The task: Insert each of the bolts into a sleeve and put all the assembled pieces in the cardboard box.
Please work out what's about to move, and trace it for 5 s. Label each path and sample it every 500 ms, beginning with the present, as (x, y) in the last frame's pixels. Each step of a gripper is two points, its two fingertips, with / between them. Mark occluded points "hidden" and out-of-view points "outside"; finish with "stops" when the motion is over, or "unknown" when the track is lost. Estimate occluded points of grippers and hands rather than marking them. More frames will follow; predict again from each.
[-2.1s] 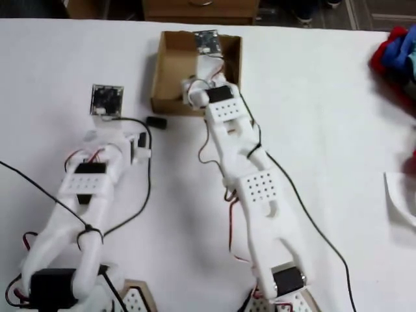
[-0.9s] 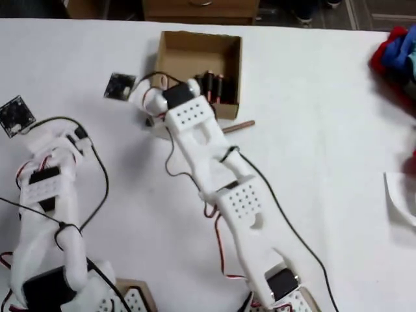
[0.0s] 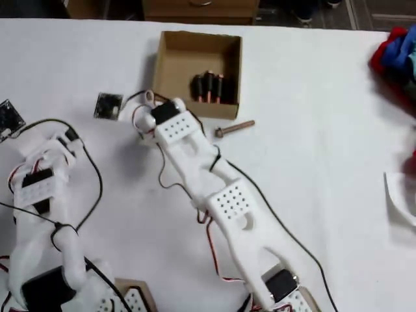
left gripper: (46, 146)/(53, 140) (46, 146)/(53, 140) (46, 146)/(53, 140) (46, 146)/(53, 140) (51, 144)/(59, 139) (78, 136)/(87, 133) (105, 128)/(114, 128) (138, 125)/(147, 128) (174, 124)/(183, 133) (210, 124)/(220, 138) (218, 126)/(226, 138)
right gripper: (153, 132)/(157, 116) (155, 137)/(158, 122) (157, 132)/(159, 122) (164, 132)/(167, 122) (181, 128)/(185, 119) (220, 122)/(225, 115) (259, 117)/(265, 110) (283, 132)/(291, 126) (297, 162)/(306, 157) (312, 191)/(321, 188) (315, 197)/(324, 194)

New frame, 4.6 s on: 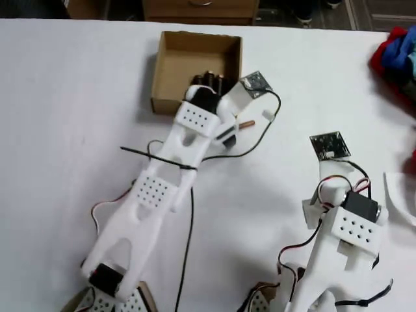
copper-coloured bolt: (234, 129) (230, 130) (227, 133) (216, 152) (199, 179) (190, 179) (183, 165) (181, 158) stops
left gripper: (218, 123)/(227, 139) (218, 126)/(225, 137) (219, 131)/(224, 139) (208, 150)/(212, 157) (191, 174)/(192, 183) (183, 173)/(182, 182) (175, 160)/(175, 169) (173, 153)/(175, 162) (167, 154)/(173, 155) (161, 158)/(171, 149) (162, 161)/(175, 149)

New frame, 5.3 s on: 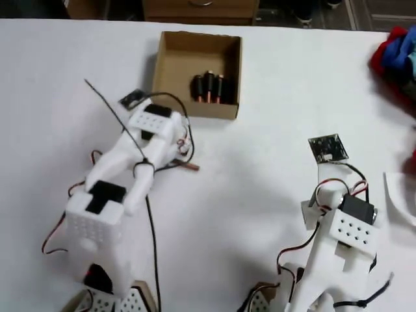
copper-coloured bolt: (180, 163) (175, 172) (175, 172) (175, 174) (175, 171) (174, 167) (173, 166) (173, 165) (177, 164) (172, 151) (176, 121)
left gripper: (164, 164)/(179, 153) (165, 164)/(184, 174) (163, 169)/(184, 166) (168, 177)/(187, 177) (168, 171)/(183, 175) (167, 163)/(177, 171) (170, 159)/(180, 165) (171, 157)/(181, 162) (174, 157)/(183, 162) (170, 140)/(179, 143) (173, 112)/(183, 116)
right gripper: (313, 198)/(322, 196) (313, 198)/(322, 196) (313, 198)/(322, 196) (313, 198)/(322, 196) (313, 198)/(322, 196) (313, 198)/(322, 196) (313, 198)/(322, 196) (313, 198)/(322, 196) (313, 198)/(322, 196) (313, 198)/(322, 196) (276, 169)/(286, 166)

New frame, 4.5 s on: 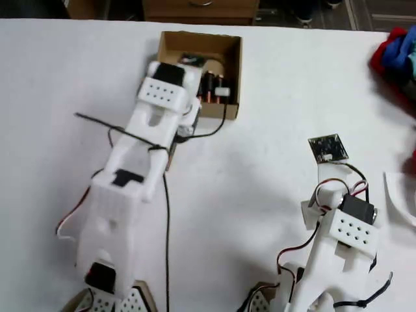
copper-coloured bolt: (172, 151) (176, 121) (180, 91) (185, 65) (218, 60) (218, 66) (218, 65) (215, 66) (219, 67) (225, 76) hidden
left gripper: (170, 140)/(179, 143) (173, 112)/(183, 116) (175, 85)/(186, 89) (179, 59)/(191, 64) (212, 55)/(224, 61) (212, 62)/(224, 67) (212, 60)/(224, 66) (208, 62)/(220, 67) (212, 63)/(225, 69) (218, 73)/(230, 78) (217, 83)/(229, 88)
right gripper: (313, 198)/(322, 196) (276, 169)/(286, 166) (239, 140)/(250, 137) (215, 118)/(228, 115) (211, 117)/(222, 113) (225, 112)/(237, 108) stops

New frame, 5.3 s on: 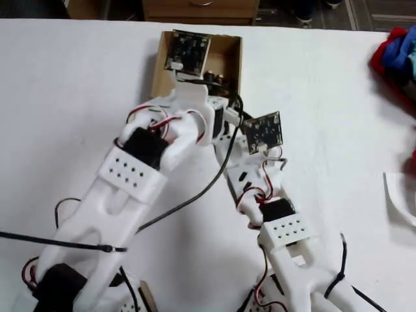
black sleeve: hidden hidden hidden hidden (182, 66) (183, 75) (185, 80) stops
copper-coloured bolt: hidden hidden hidden hidden (182, 69) (183, 79) (185, 84) stops
left gripper: (215, 89)/(228, 93) (198, 77)/(218, 83) (106, 107)/(117, 107) (101, 126)/(111, 125) (96, 140)/(106, 140) (96, 140)/(106, 140) (96, 140)/(106, 140) (95, 161)/(104, 160) (92, 195)/(102, 193) (100, 212)/(109, 212) (118, 215)/(127, 216)
right gripper: (222, 114)/(234, 110) (221, 114)/(233, 110) (229, 88)/(240, 86) (200, 75)/(211, 73) (177, 66)/(187, 64) (178, 75)/(189, 73) (192, 73)/(205, 71) (227, 76)/(241, 75) (269, 89)/(284, 88) (280, 180)/(293, 183) (278, 213)/(288, 215)

